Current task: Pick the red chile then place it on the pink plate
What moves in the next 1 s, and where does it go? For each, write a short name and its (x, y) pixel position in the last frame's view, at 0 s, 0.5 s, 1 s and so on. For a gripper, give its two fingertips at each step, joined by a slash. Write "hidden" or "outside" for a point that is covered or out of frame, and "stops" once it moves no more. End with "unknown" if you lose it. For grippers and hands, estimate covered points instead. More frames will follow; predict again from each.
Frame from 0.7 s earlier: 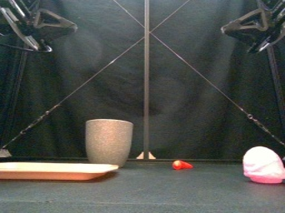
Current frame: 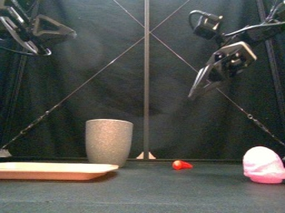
right gripper: (189, 96)/(192, 99) (187, 142)/(175, 135) (185, 157)/(175, 149)

